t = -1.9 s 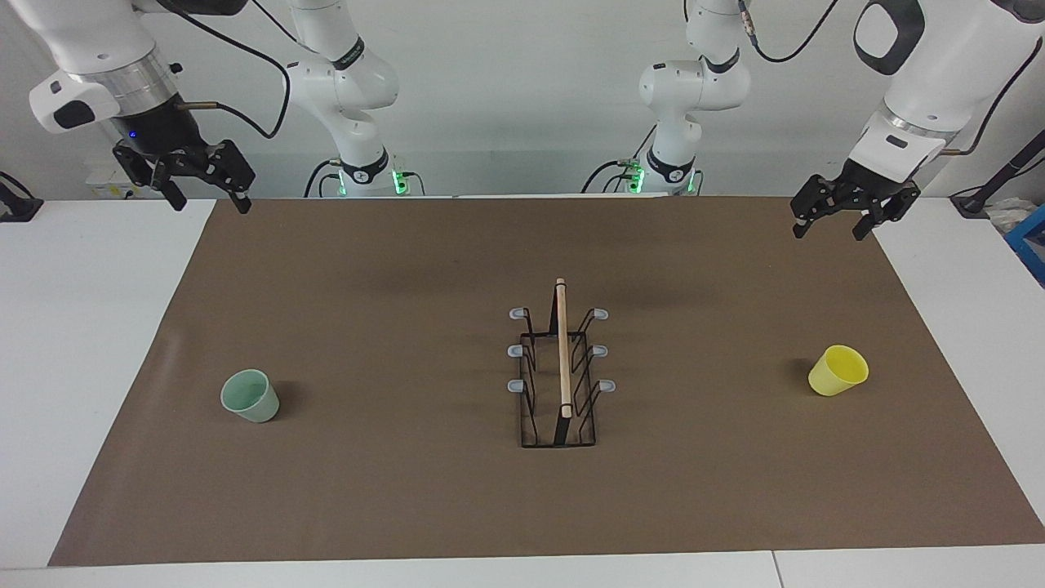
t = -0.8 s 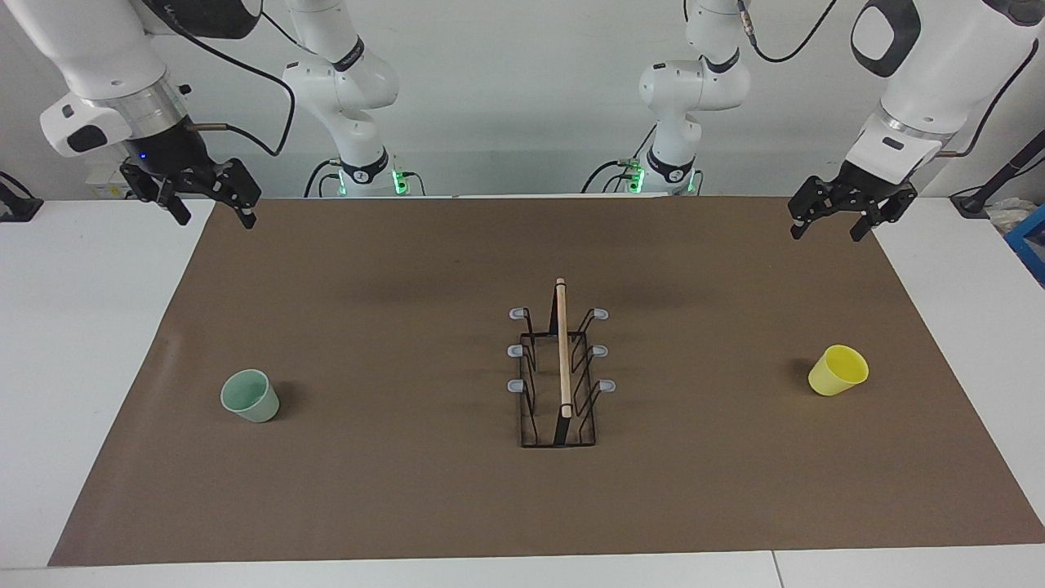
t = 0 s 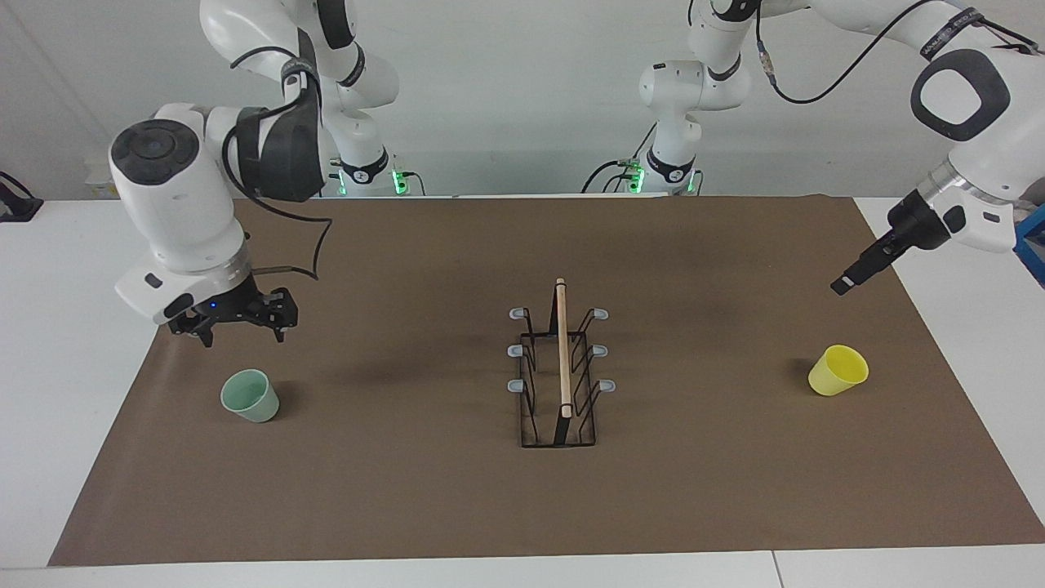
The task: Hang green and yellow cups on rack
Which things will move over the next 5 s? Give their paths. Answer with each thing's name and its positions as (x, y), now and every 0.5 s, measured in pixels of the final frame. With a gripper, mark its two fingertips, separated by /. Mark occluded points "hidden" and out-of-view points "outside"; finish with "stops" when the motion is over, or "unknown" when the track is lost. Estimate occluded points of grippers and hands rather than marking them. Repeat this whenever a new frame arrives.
yellow cup: (838, 371) (838, 371) (838, 371) (838, 371) (838, 371) (838, 371) (837, 372) (836, 377) (842, 382) (859, 384) (866, 386)
robot's left gripper: (841, 289)/(864, 267) (865, 324)/(865, 290) (905, 360)/(886, 319) (926, 389)/(895, 348) (921, 402)/(882, 363) (896, 391)/(857, 357) (865, 393)/(826, 360) (849, 407)/(808, 375) (843, 410)/(813, 387) (873, 413)/(840, 389) (888, 419)/(857, 396)
robot's right gripper: (214, 338)/(280, 334) (228, 356)/(289, 338) (238, 354)/(275, 315) (232, 373)/(242, 325) (288, 414)/(289, 368) (293, 423)/(295, 380) (289, 426)/(287, 385) (272, 430)/(265, 389) (253, 430)/(250, 390) (247, 427)/(244, 399) (257, 422)/(258, 395)

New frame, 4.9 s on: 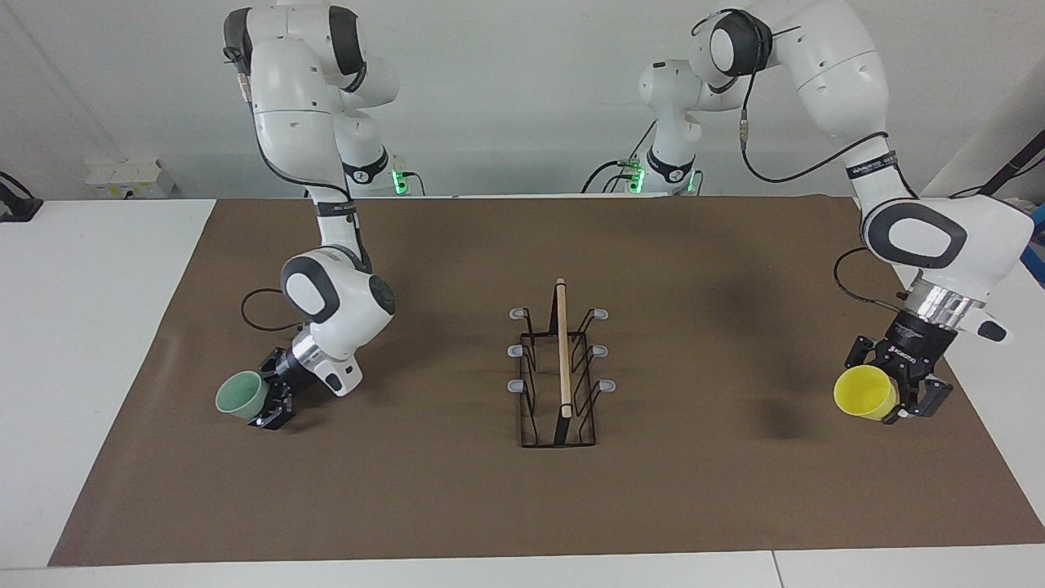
green cup: (243, 395) (293, 377) (353, 371) (408, 369) (473, 315) (494, 292) (498, 285) (497, 287) (499, 298) (509, 303) (522, 299)
yellow cup: (867, 392) (863, 368) (822, 348) (777, 337) (692, 325) (653, 318) (625, 310) (607, 313) (597, 322) stops
robot's left gripper: (889, 422)/(856, 399) (898, 402)/(869, 379) (854, 382)/(843, 360) (769, 366)/(782, 345) (689, 355)/(712, 340) (645, 338)/(671, 325) (626, 333)/(653, 323) (600, 328)/(628, 320) (595, 325)/(635, 314) (620, 332)/(662, 320) (650, 339)/(696, 326)
robot's right gripper: (251, 427)/(248, 400) (296, 407)/(307, 380) (333, 391)/(354, 366) (413, 397)/(439, 372) (484, 333)/(516, 308) (484, 323)/(516, 298) (497, 309)/(526, 281) (495, 314)/(521, 286) (504, 318)/(530, 291) (509, 326)/(533, 299) (531, 316)/(554, 289)

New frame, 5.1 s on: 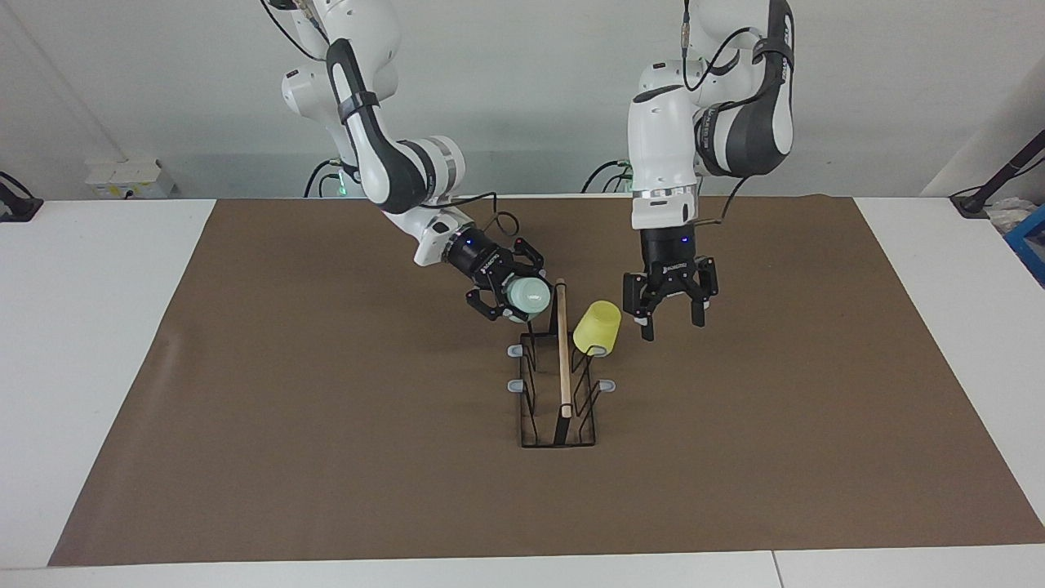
green cup: (526, 297) (531, 317) (530, 318) (526, 319) (522, 321) stops
robot's left gripper: (661, 338)/(708, 324) (719, 320)/(770, 312) (759, 285)/(811, 284) (763, 268)/(816, 269) (768, 267)/(821, 269) (773, 260)/(827, 262) (784, 241)/(841, 242) stops
robot's right gripper: (532, 320)/(554, 294) (537, 336)/(557, 310) (532, 338)/(552, 312) (527, 335)/(546, 309) (526, 335)/(546, 310) (505, 344)/(535, 311) (484, 330)/(519, 300) (453, 321)/(493, 297) (413, 325)/(452, 307) (396, 333)/(429, 317) (358, 342)/(384, 318)

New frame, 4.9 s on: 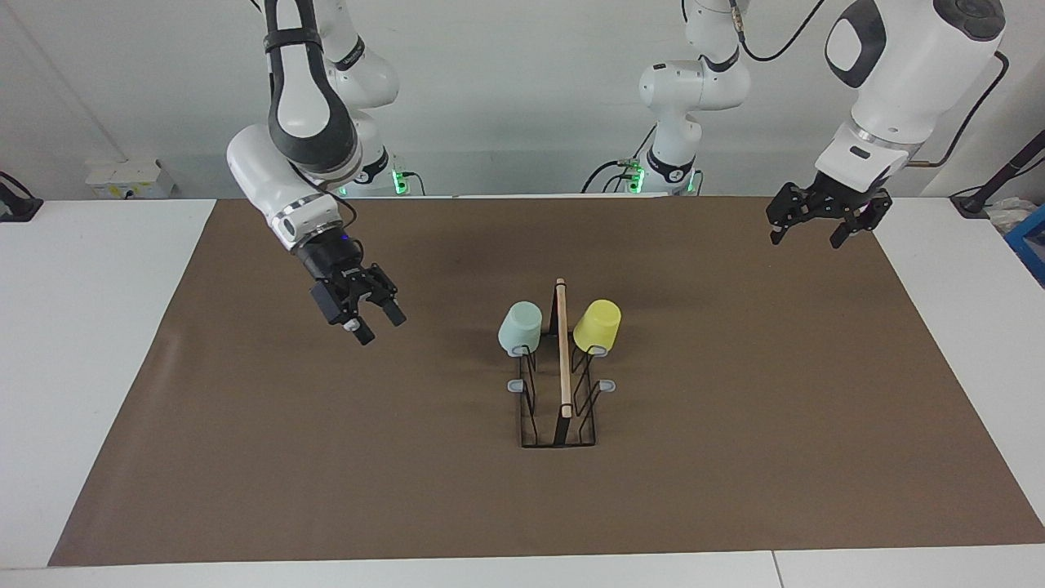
robot's right gripper: (363, 342)/(389, 321) (324, 337)/(351, 301) (306, 329)/(342, 287) (295, 321)/(342, 295) (284, 298)/(333, 295) (273, 261)/(323, 265) (240, 242)/(290, 249) (238, 236)/(287, 245) (270, 254)/(320, 260) (275, 249)/(327, 255) (285, 249)/(337, 254)

